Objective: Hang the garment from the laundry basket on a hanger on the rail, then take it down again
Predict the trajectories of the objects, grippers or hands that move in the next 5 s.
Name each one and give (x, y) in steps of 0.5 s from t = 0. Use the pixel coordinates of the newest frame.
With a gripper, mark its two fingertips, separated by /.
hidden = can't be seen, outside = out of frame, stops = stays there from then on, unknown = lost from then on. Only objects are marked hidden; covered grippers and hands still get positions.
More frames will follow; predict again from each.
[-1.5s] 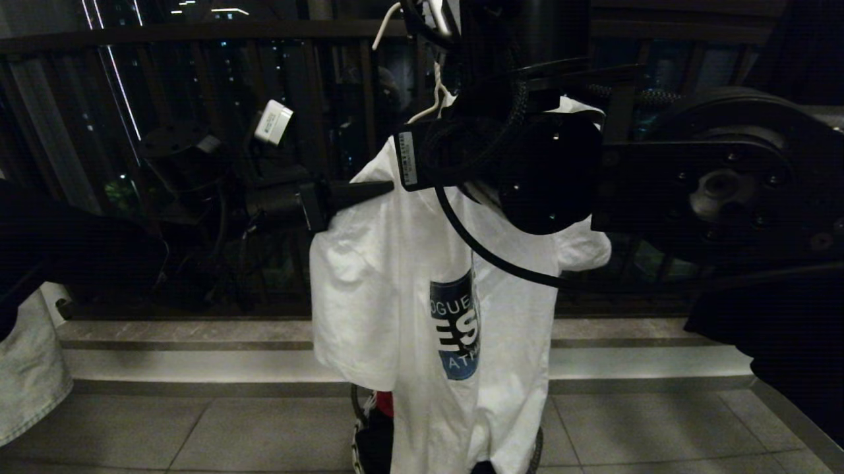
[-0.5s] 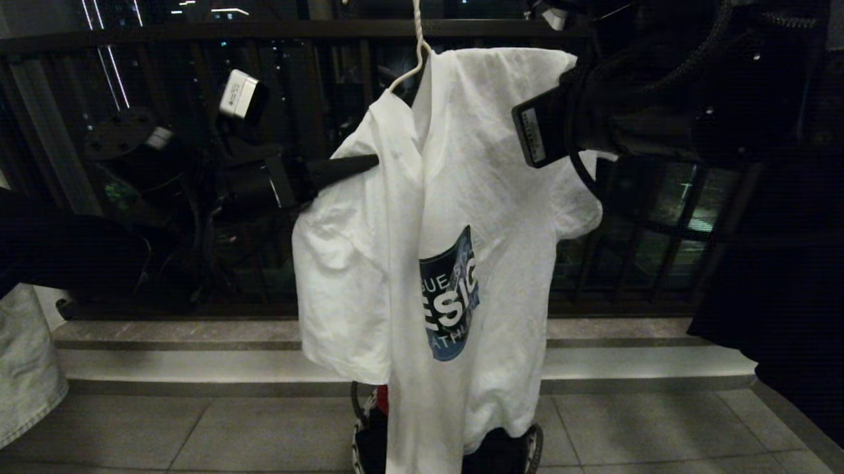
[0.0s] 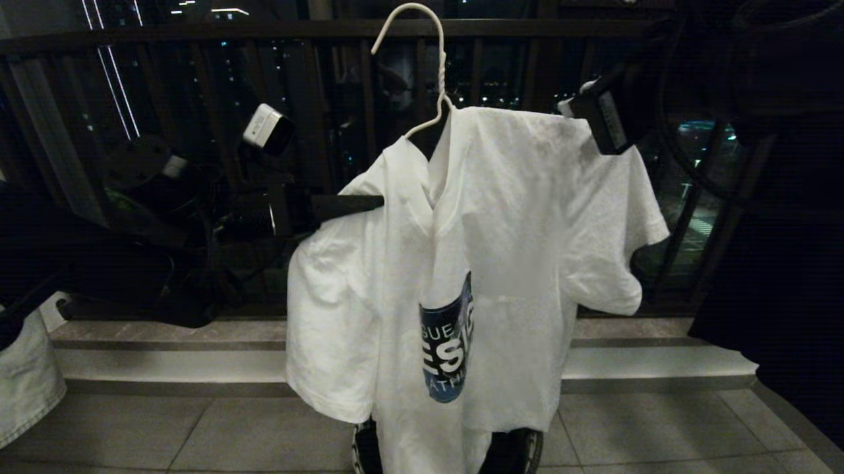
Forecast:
white printed T-shirt: (464, 279) (467, 291) (470, 302) (473, 313) (468, 307) (481, 313) (500, 315) (519, 314) (527, 311) (527, 307) (531, 304)
white wire hanger: (446, 138) (450, 154) (455, 170) (458, 183) (455, 175) (456, 183) (467, 186) (482, 185) (487, 179) (494, 165) (505, 153)
robot's left gripper: (380, 197)/(379, 197) (380, 228)/(378, 228) (377, 243)/(375, 244) (371, 238)/(369, 239) (367, 231)/(364, 232) (365, 228)/(362, 229) (370, 224)/(352, 233) (320, 162)/(297, 167) (287, 127)/(261, 122) (280, 109)/(262, 98) (268, 80)/(266, 78)
robot's right gripper: (568, 106)/(584, 94) (571, 164)/(606, 111) (534, 194)/(570, 126) (497, 200)/(531, 140) (488, 198)/(506, 165) (495, 192)/(501, 179) (499, 189)/(504, 178) (507, 181)/(509, 177) (508, 176)/(510, 172) (509, 138)/(512, 135) (525, 146)/(529, 145)

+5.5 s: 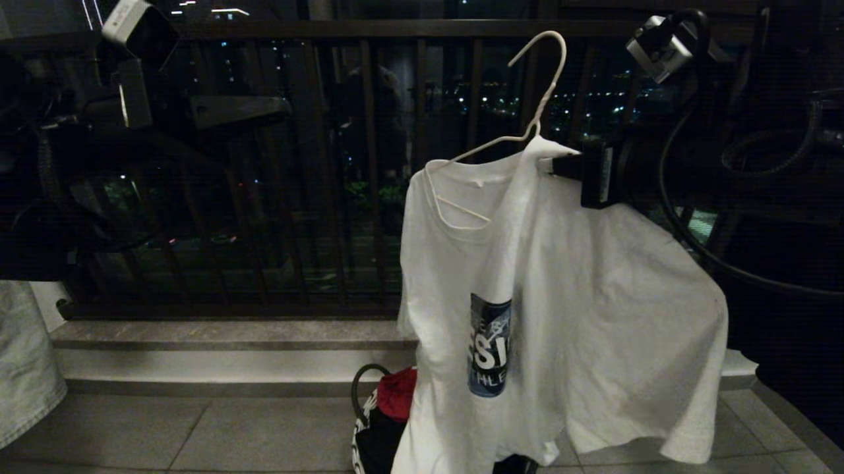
white printed T-shirt: (554, 316) (557, 328) (560, 329) (552, 330) (552, 330) (543, 329) (546, 330) (553, 331) (546, 329) (555, 331) (560, 347)
white wire hanger: (530, 165) (527, 178) (526, 180) (525, 182) (524, 181) (524, 177) (524, 178) (522, 180) (521, 181) (524, 185) (524, 214)
robot's left gripper: (289, 111)/(287, 109) (347, 145)/(346, 143) (365, 129)/(365, 127) (377, 128)/(377, 126) (390, 148)/(390, 146) (396, 149)/(397, 147) (391, 138)/(392, 136) (389, 133)/(390, 130) (389, 131)/(390, 129) (387, 132)/(388, 130) (386, 155)/(387, 152)
robot's right gripper: (547, 163)/(551, 162) (545, 178)/(548, 177) (540, 185)/(544, 184) (540, 184)/(544, 183) (539, 178)/(543, 177) (539, 180)/(543, 179) (539, 180)/(543, 179) (538, 185)/(542, 184) (537, 181)/(541, 180) (538, 186)/(542, 185) (547, 203)/(550, 202)

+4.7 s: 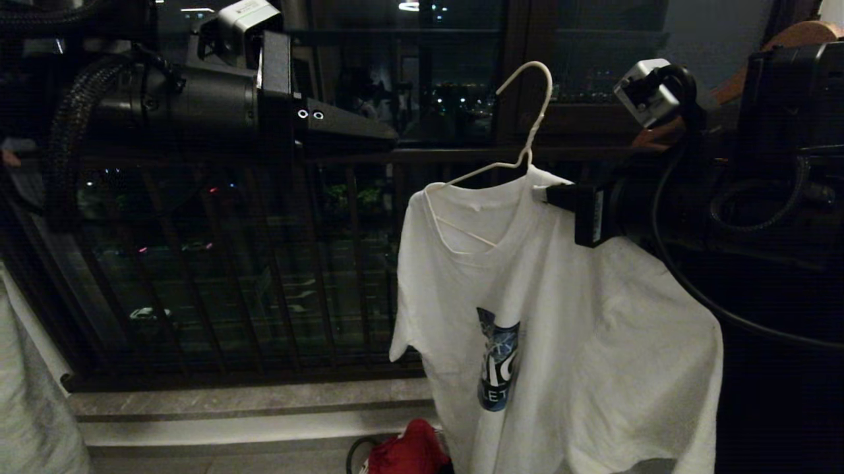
white printed T-shirt: (559, 332) (560, 355) (552, 372) (562, 370) (561, 378) (544, 377) (516, 354) (494, 338) (485, 340) (477, 344) (464, 341)
white wire hanger: (525, 187) (523, 228) (524, 258) (531, 256) (519, 271) (505, 272) (475, 220) (446, 195) (436, 205) (431, 214) (427, 217)
robot's left gripper: (393, 137)/(394, 134) (385, 149)/(386, 146) (375, 140)/(376, 136) (363, 130)/(363, 124) (343, 104)/(343, 98) (327, 91)/(328, 86) (269, 35)/(268, 27) outside outside outside outside
robot's right gripper: (540, 189)/(544, 187) (548, 215)/(552, 213) (543, 259)/(546, 255) (550, 254)/(554, 250) (539, 275)/(542, 271) (530, 282)/(533, 277) (505, 218)/(509, 214) (466, 196)/(471, 193) (456, 204)/(461, 201) (442, 216)/(464, 204) (439, 217)/(496, 184)

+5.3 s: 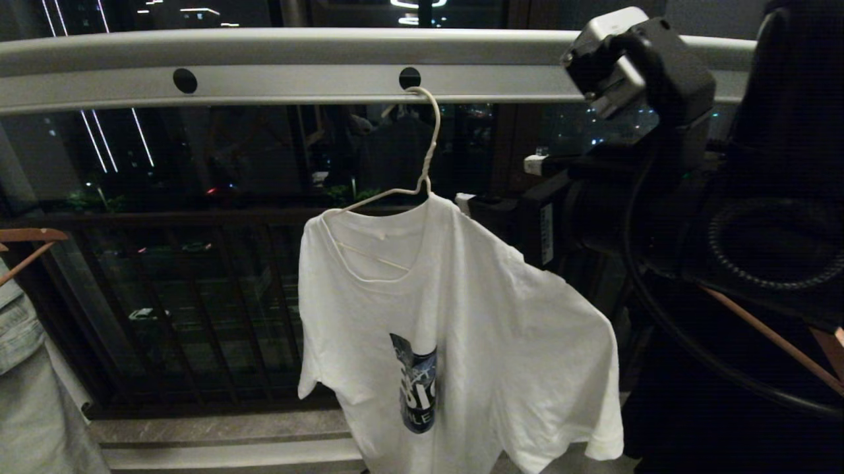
robot's left gripper: outside outside outside outside outside outside outside outside (267, 77)/(267, 72) (380, 189)/(418, 173) (400, 175)/(463, 177)
robot's right gripper: (465, 196)/(531, 162) (587, 219)/(588, 218) (653, 290)/(654, 289) (627, 380)/(654, 343) (572, 387)/(616, 348) (583, 386)/(598, 373) (595, 390)/(597, 389) (599, 411)/(600, 410) (601, 408)/(602, 406) (600, 394)/(601, 392) (596, 384)/(598, 383)

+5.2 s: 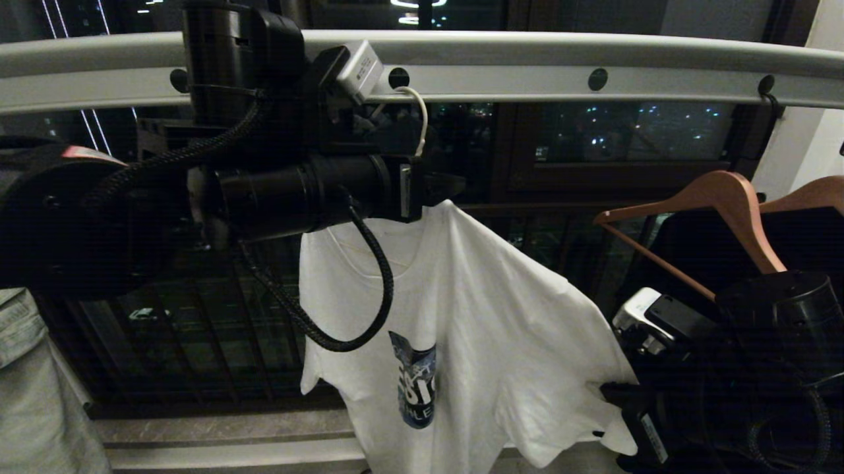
robot's left gripper: (398, 172)/(464, 178) (421, 171)/(459, 174) (432, 160)/(444, 161) (432, 157)/(444, 157) (432, 155)/(444, 156) (432, 156)/(444, 156) (427, 150)/(439, 150) (427, 150)/(439, 151) (428, 156)/(440, 156) (421, 166)/(445, 167) (385, 180)/(439, 185)
robot's right gripper: (596, 384)/(598, 382) (596, 384)/(598, 382) (600, 394)/(601, 393) (612, 430)/(614, 428) (616, 437)/(617, 436) (616, 437)/(618, 436) (619, 446)/(620, 444) (611, 451)/(635, 422) (647, 382)/(691, 340) (711, 321)/(712, 320) (709, 322)/(710, 321)

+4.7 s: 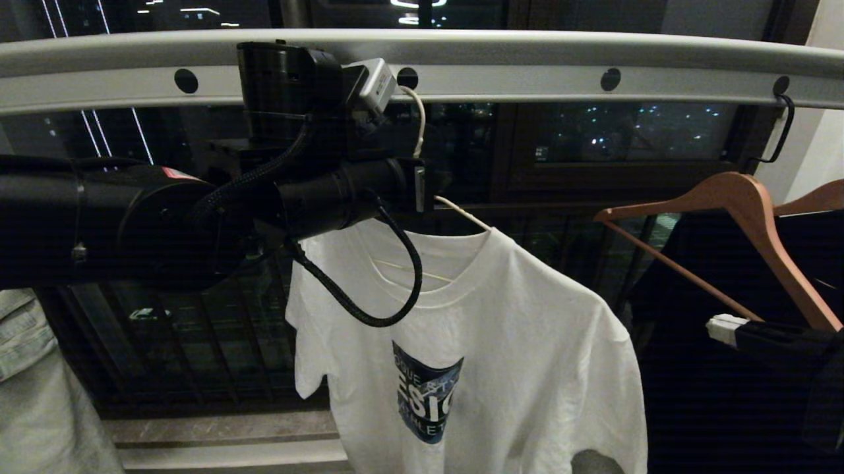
white printed T-shirt: (472, 353) (459, 355) (446, 358) (460, 358) (477, 350) (467, 345) (463, 350) (466, 356) (454, 360) (461, 357) (474, 351)
robot's left gripper: (414, 171)/(450, 173) (362, 183)/(423, 190) (237, 198)/(306, 214) (64, 288)/(69, 302) outside outside outside outside outside outside outside
robot's right gripper: (711, 322)/(712, 321) (707, 322)/(708, 321) (717, 319)/(718, 318) (779, 306)/(780, 306) outside outside outside outside outside outside outside

